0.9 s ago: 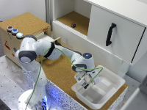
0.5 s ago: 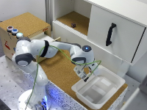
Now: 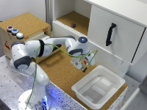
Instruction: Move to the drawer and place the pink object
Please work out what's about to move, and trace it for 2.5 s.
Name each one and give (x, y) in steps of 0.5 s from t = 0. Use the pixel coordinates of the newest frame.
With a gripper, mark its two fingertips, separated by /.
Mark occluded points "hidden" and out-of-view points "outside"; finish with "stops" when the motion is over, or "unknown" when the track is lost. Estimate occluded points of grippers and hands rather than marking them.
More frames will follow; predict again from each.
small pink object: (85, 63) (78, 51) (68, 42) hidden hidden hidden
gripper: (87, 62)/(85, 60) (79, 51)/(77, 49) (68, 41)/(65, 41) (57, 38)/(54, 37) (49, 37)/(46, 38) (46, 41)/(43, 42)

